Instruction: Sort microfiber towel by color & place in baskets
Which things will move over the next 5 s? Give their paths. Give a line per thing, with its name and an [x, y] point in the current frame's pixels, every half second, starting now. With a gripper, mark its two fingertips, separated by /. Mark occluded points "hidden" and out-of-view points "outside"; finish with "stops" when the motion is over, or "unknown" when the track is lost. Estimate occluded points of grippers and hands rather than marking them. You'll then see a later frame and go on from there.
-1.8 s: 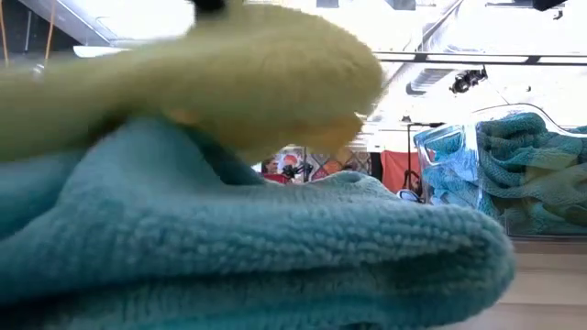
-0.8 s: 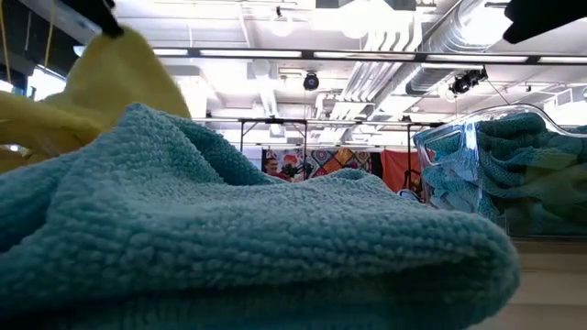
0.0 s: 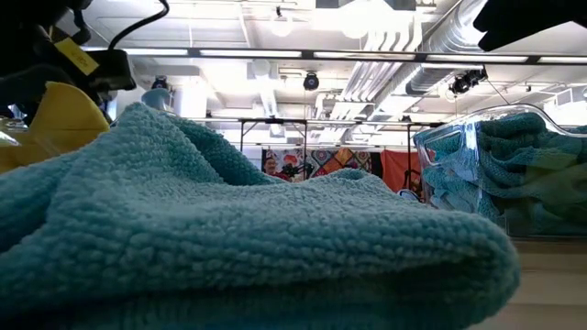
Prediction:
yellow microfiber towel: [78, 133] [73, 121] [73, 121] [78, 142] [78, 143] [78, 139] [78, 141] [79, 146] [86, 134] [99, 126] [100, 125]
robot's left gripper: [109, 175]/[108, 175] [120, 129]/[114, 126] [97, 59]/[85, 46] [75, 135]/[66, 128] [63, 136]/[52, 128] [79, 101]/[70, 89] [69, 152]/[60, 148] [57, 179]/[46, 178] [68, 130]/[58, 124] [108, 87]/[98, 79] [141, 56]/[133, 48]
robot's right gripper: [476, 33]/[481, 50] [476, 33]/[481, 49] [476, 33]/[481, 49] [476, 32]/[481, 49] [476, 31]/[481, 49] [476, 31]/[481, 49] [475, 31]/[480, 48] [474, 30]/[479, 47] [474, 30]/[479, 47] [403, 27]/[412, 41] [281, 73]/[291, 88]

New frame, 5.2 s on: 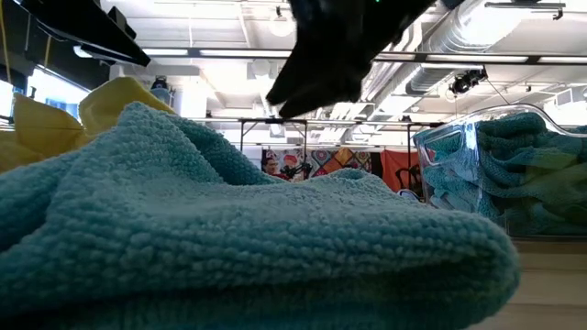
teal microfiber towel: hidden hidden hidden [327, 158] [409, 47] [518, 59] [562, 101] [574, 120] [571, 140] [569, 145] [566, 135]
clear plastic basket: [523, 179] [523, 179] [523, 179] [523, 179] [523, 179] [523, 179] [522, 179] [520, 179] [516, 178] [511, 176] [507, 176]
robot's right gripper: [267, 104]/[279, 117] [248, 187]/[258, 186] [260, 241]/[266, 237] [315, 159]/[315, 159] outside/[391, 0] [532, 32]/[532, 33] outside outside outside outside outside/[585, 144]

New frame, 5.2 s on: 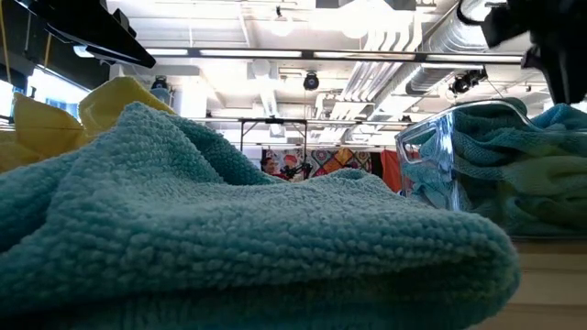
yellow microfiber towel: hidden hidden hidden hidden hidden hidden hidden [6, 60] [32, 41] [38, 68] [24, 105]
robot's left gripper: [149, 54]/[142, 47] [149, 53]/[142, 47] [128, 22]/[122, 15] outside outside outside outside outside outside [30, 35]/[30, 35] outside
robot's right gripper: [578, 107]/[566, 113] [548, 73]/[543, 80] [497, 33]/[497, 34] [452, 63]/[452, 63] [445, 90]/[445, 90] stops

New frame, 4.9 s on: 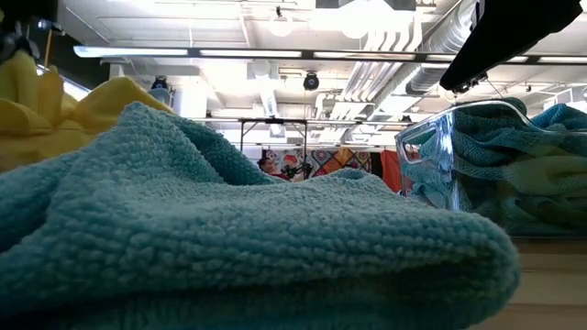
yellow microfiber towel: [101, 125] [101, 125] [101, 125] [101, 125] [98, 122] [105, 124] [115, 129] [123, 132] stops
yellow microfiber towel: [26, 103] [18, 116] [18, 113] [18, 109] [17, 133] [20, 139] [25, 139] [30, 139] stops
robot's left gripper: [2, 101]/[2, 101] outside outside outside outside outside [7, 185]/outside [38, 137]/[20, 134] [75, 72]/[64, 61] outside [172, 24]/[152, 9]
robot's right gripper: [443, 89]/[443, 89] [439, 87]/[439, 87] [439, 87]/[439, 87] [439, 87]/[439, 87] [440, 87]/[440, 87] [440, 87]/[440, 87] [439, 87]/[439, 87] [440, 87]/[440, 87] [440, 87]/[440, 87] [387, 22]/[387, 22] [316, 10]/[316, 10]

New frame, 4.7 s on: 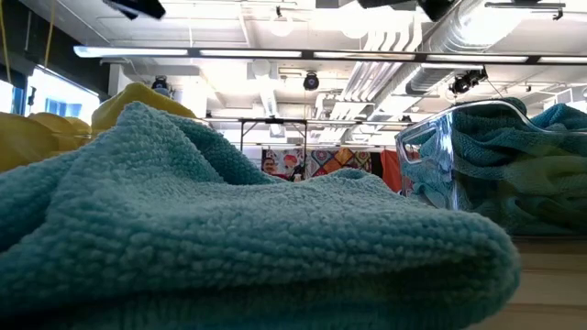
teal microfiber towel: [564, 131] [564, 131] [564, 131] [564, 131] [564, 131] [564, 131] [564, 131] [564, 131] [564, 131] [564, 142] [564, 145]
teal microfiber towel: [225, 243] [225, 243] [225, 243] [225, 243] [234, 247] [246, 174] [380, 72] [449, 37] [537, 60] [544, 108] [543, 117]
robot's left gripper: [157, 3]/outside [177, 31]/[157, 19] [177, 36]/[161, 26] [169, 66]/[155, 59] [176, 43]/[162, 33] [176, 42]/[163, 31] [177, 40]/[164, 29] stops
robot's right gripper: [360, 2]/[360, 2] outside [250, 12]/[251, 41] [200, 163]/[219, 170] [162, 244]/[181, 232] [255, 108]/[255, 109] outside outside outside [548, 116]/[548, 116] [541, 201]/[541, 201]

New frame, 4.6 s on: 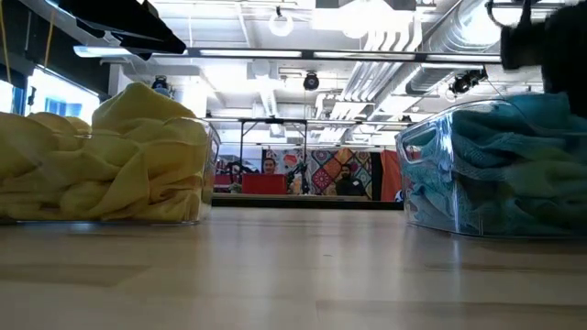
teal microfiber towel: [541, 119] [544, 117] [547, 115] [548, 112] [547, 109] [546, 106] [546, 106] [546, 106] [546, 106] hidden [546, 106]
yellow microfiber towel with tag: hidden hidden hidden hidden hidden hidden hidden hidden hidden [433, 152] [287, 96]
robot's left gripper: [179, 39]/[167, 27] [179, 39]/[167, 27] [179, 39]/[167, 27] [178, 38]/[166, 27] [178, 39]/[165, 27] [178, 39]/[165, 27] [178, 39]/[166, 27] [178, 39]/[166, 26] [182, 31]/[172, 14] outside outside
robot's right gripper: [549, 147]/[549, 147] [538, 201]/[538, 201] [541, 196]/[542, 197] [531, 116]/[537, 122] [533, 51]/[540, 64] outside outside outside outside [411, 19]/[411, 20] outside

